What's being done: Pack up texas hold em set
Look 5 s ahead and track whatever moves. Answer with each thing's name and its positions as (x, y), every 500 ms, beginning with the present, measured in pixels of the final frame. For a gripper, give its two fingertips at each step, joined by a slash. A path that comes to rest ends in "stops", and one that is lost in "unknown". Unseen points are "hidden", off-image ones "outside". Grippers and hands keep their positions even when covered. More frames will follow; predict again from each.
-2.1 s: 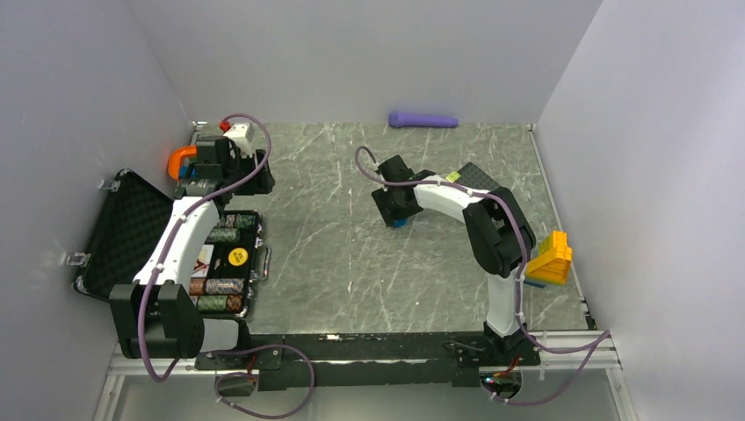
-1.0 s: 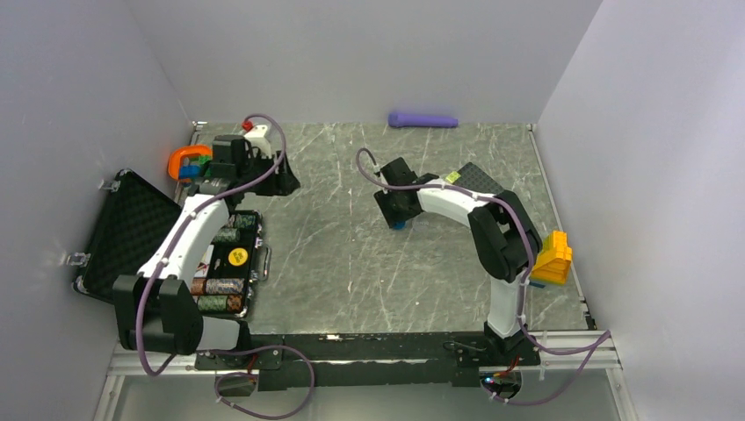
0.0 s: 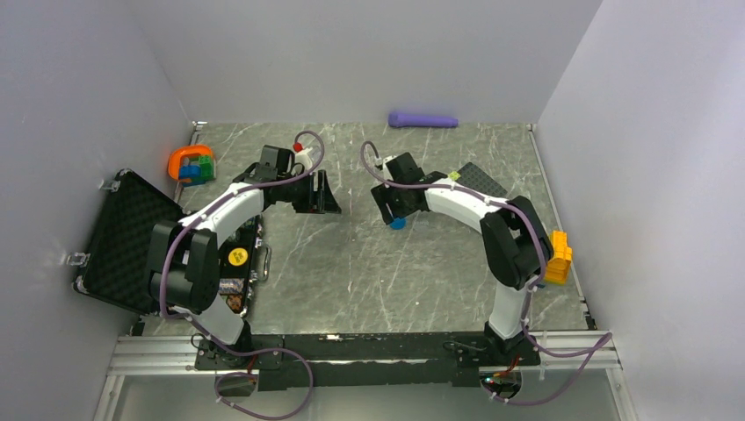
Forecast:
blue round poker button: (398, 222) (398, 222) (398, 222) (398, 231) hidden hidden hidden hidden (356, 235) (275, 224) (228, 241)
left gripper: (325, 213)/(341, 212) (325, 213)/(341, 212) (325, 213)/(341, 212) (333, 217)/(348, 215) (343, 225)/(357, 221) (353, 232)/(364, 226) (360, 237)/(369, 230) (363, 238)/(368, 233) (353, 235)/(355, 232) (270, 227)/(273, 223) (221, 243)/(224, 238)
right gripper: (387, 223)/(402, 217) (389, 229)/(404, 222) (392, 228)/(402, 223) (391, 237)/(401, 233) (388, 246)/(396, 243) (380, 249)/(386, 247) (376, 253)/(382, 249) (376, 255)/(383, 250) (380, 254)/(398, 244) (398, 246)/(415, 238) (405, 244)/(422, 236)

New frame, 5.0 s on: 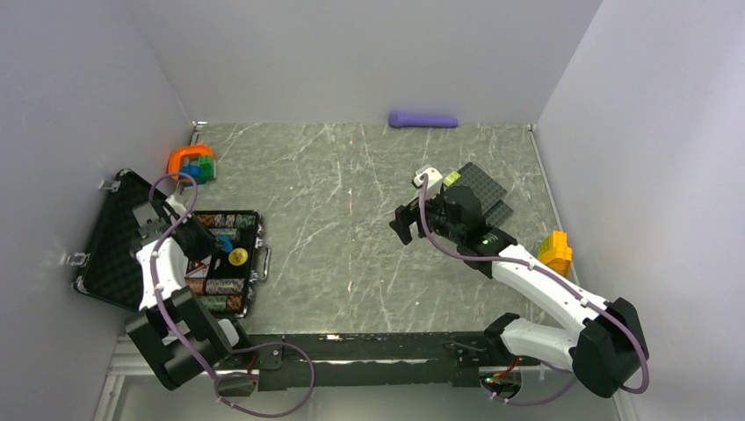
blue round poker button: (225, 243) (231, 251) (236, 255) stops
left gripper: (218, 245)/(221, 241) (224, 252)/(229, 246) (228, 256)/(237, 248) (225, 254)/(235, 246) (248, 214)/(255, 206) (267, 196)/(274, 188) (276, 192)/(282, 184) (277, 192)/(283, 183) (277, 192)/(284, 183) (280, 192)/(287, 184) (304, 200)/(316, 195)
right gripper: (405, 244)/(423, 236) (405, 244)/(423, 236) (405, 244)/(423, 236) (406, 243)/(423, 236) (408, 240)/(425, 234) (406, 231)/(423, 227) (404, 226)/(420, 222) (407, 225)/(420, 221) (410, 226)/(418, 222) (410, 227)/(417, 225) (402, 238)/(410, 236)

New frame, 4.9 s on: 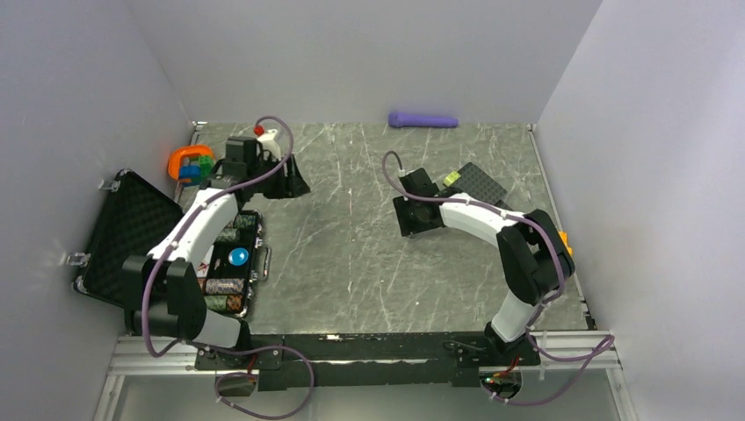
clear round dealer button: (412, 234) hidden hidden hidden hidden (283, 221) (259, 232) (229, 247) (234, 251) stops
left gripper: (298, 197)/(310, 191) (351, 231)/(363, 228) (360, 239)/(370, 234) (364, 241)/(370, 237) (363, 242)/(366, 238) (309, 229)/(311, 225) (252, 233)/(255, 228) (222, 249)/(227, 244) (227, 252)/(231, 246) (228, 256)/(241, 248) (221, 247)/(235, 239)
right gripper: (404, 236)/(412, 234) (383, 257)/(390, 253) (377, 258)/(384, 254) (376, 258)/(383, 254) (375, 261)/(390, 251) (394, 253)/(411, 243) (407, 246)/(424, 239) stops

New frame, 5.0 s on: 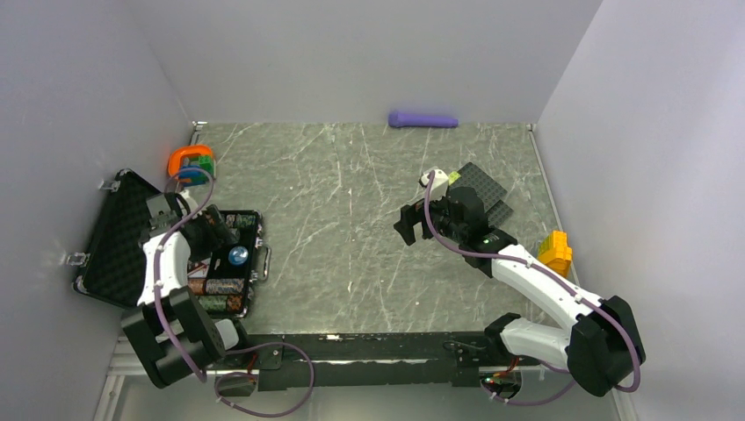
black hinged poker case: (168, 249) (168, 249) (168, 249) (168, 249) (170, 249) (175, 250) (199, 254) (205, 260) stops
left gripper: (220, 247)/(234, 238) (150, 208)/(198, 205) (59, 172)/(160, 175) (62, 185)/(158, 186) (66, 191)/(160, 188) (82, 185)/(176, 185) (198, 213)/(238, 200) (234, 236)/(255, 225) (230, 225)/(250, 218) (228, 223)/(244, 218) (227, 229)/(238, 225)
right gripper: (409, 244)/(426, 237) (409, 245)/(427, 238) (410, 245)/(428, 238) (412, 245)/(430, 238) (412, 244)/(430, 238) (412, 244)/(430, 238) (412, 244)/(431, 238) (412, 244)/(431, 238) (410, 242)/(429, 236) (364, 232)/(379, 229) (300, 220)/(311, 221)

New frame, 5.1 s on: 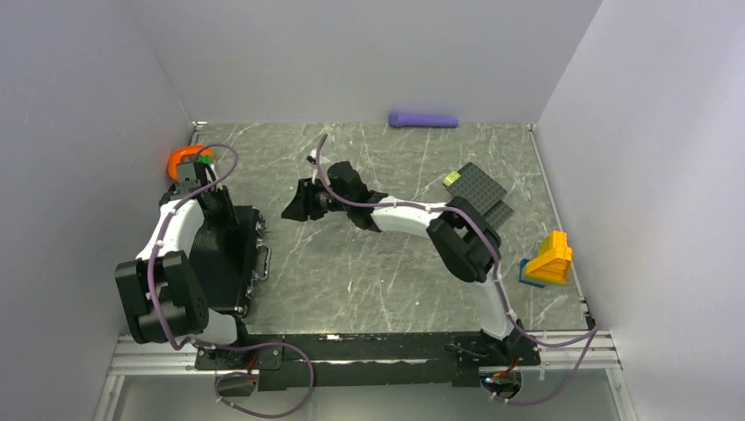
left gripper: (227, 230)/(236, 227) (225, 229)/(235, 224) (225, 229)/(235, 224) (225, 229)/(235, 224) (225, 229)/(235, 224) (225, 229)/(235, 224) (226, 229)/(236, 224) (226, 229)/(236, 224) (227, 228)/(238, 224) (230, 226)/(241, 221) (222, 245)/(232, 240)
right gripper: (282, 216)/(291, 219) (259, 222)/(266, 224) (258, 229)/(264, 232) (257, 230)/(263, 232) (261, 228)/(267, 230) (272, 223)/(277, 226) (271, 227)/(277, 229) (263, 229)/(269, 231) (267, 233)/(273, 235) (275, 236)/(282, 238) (255, 276)/(262, 278)

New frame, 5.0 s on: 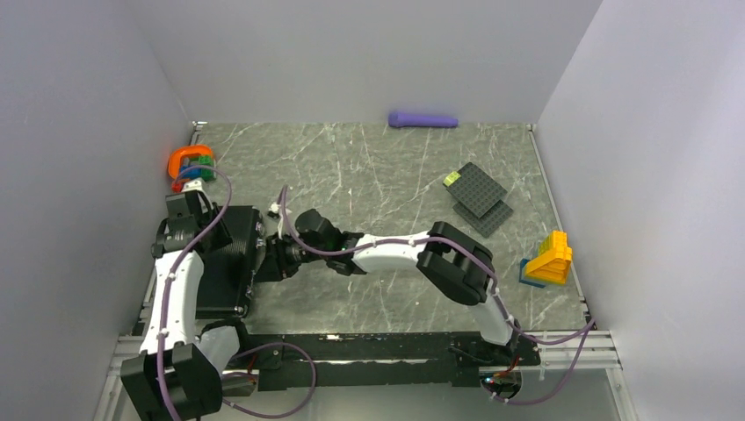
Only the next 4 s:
right gripper: (254, 279)/(261, 281) (245, 285)/(252, 287) (251, 299)/(258, 299) (256, 304)/(261, 304) (261, 300)/(267, 300) (301, 278)/(308, 281) (384, 225)/(391, 233) (428, 213)/(435, 221) (448, 214)/(455, 221)

